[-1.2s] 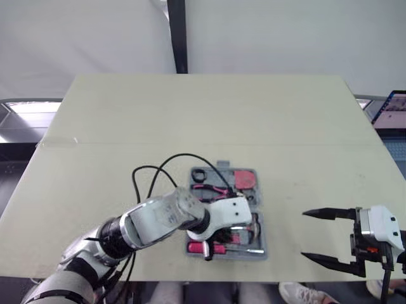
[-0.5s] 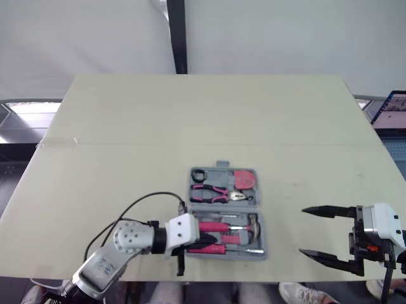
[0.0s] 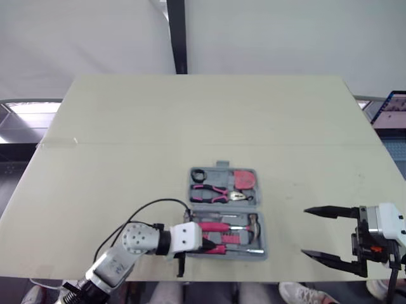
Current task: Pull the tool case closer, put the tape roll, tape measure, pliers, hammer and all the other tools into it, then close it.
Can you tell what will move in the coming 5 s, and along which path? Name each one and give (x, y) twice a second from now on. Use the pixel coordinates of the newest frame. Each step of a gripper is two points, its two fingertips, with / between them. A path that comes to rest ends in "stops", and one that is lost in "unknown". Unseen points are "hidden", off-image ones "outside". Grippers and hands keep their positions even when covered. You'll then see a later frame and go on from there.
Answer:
left gripper: (216, 245)/(216, 248) (219, 246)/(219, 248) (220, 247)/(220, 250) (216, 245)/(216, 247) (171, 221)/(184, 234) (150, 207)/(165, 221) (161, 209)/(164, 213) (176, 211)/(177, 213) (186, 207)/(187, 210) (190, 206)/(192, 208) (192, 212)/(194, 214)
right gripper: (303, 211)/(301, 251) (304, 212)/(301, 252) (304, 213)/(302, 253) (304, 211)/(301, 250) (296, 212)/(292, 244) (288, 212)/(284, 232) (282, 211)/(281, 216) (271, 206)/(271, 208) (260, 205)/(260, 207) (256, 209)/(256, 211) (258, 215)/(258, 216)

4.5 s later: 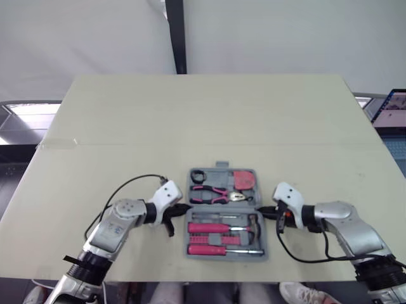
grey tool case: (226, 213) (228, 221) (229, 229) (229, 233) (229, 233) (229, 233) (229, 233) (229, 233) (230, 238) (233, 247) (234, 252)
left gripper: (190, 206)/(192, 208) (192, 212)/(194, 214) (193, 218)/(195, 221) (193, 222)/(195, 224) (182, 231)/(183, 234) (192, 249)/(192, 252) (208, 257)/(208, 261) (212, 257)/(212, 260) (187, 250)/(188, 253) (147, 239)/(148, 242) (122, 232)/(124, 235)
right gripper: (256, 209)/(256, 211) (258, 215)/(258, 216) (259, 222)/(259, 224) (259, 227)/(259, 229) (271, 213)/(271, 215) (271, 199)/(269, 203) (263, 199)/(260, 202) (250, 192)/(253, 196) (257, 199)/(260, 210) (279, 222)/(277, 241) (292, 235)/(287, 260)

